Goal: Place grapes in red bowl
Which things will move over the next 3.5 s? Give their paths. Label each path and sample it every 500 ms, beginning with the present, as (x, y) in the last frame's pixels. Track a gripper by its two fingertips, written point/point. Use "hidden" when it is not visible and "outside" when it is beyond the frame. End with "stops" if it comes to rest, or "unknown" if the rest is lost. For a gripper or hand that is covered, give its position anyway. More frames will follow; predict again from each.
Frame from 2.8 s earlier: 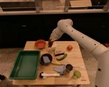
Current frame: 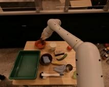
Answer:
dark red grapes: (42, 42) (42, 42) (42, 42) (41, 42) (40, 43) (40, 44) (41, 44) (42, 44)
robot's right gripper: (43, 40)/(42, 39) (42, 40)/(42, 39) (42, 40)/(42, 39) (42, 40)/(41, 39) (41, 41)/(40, 40) (41, 42)/(41, 41) (43, 45)/(41, 39) (45, 46)/(41, 37)

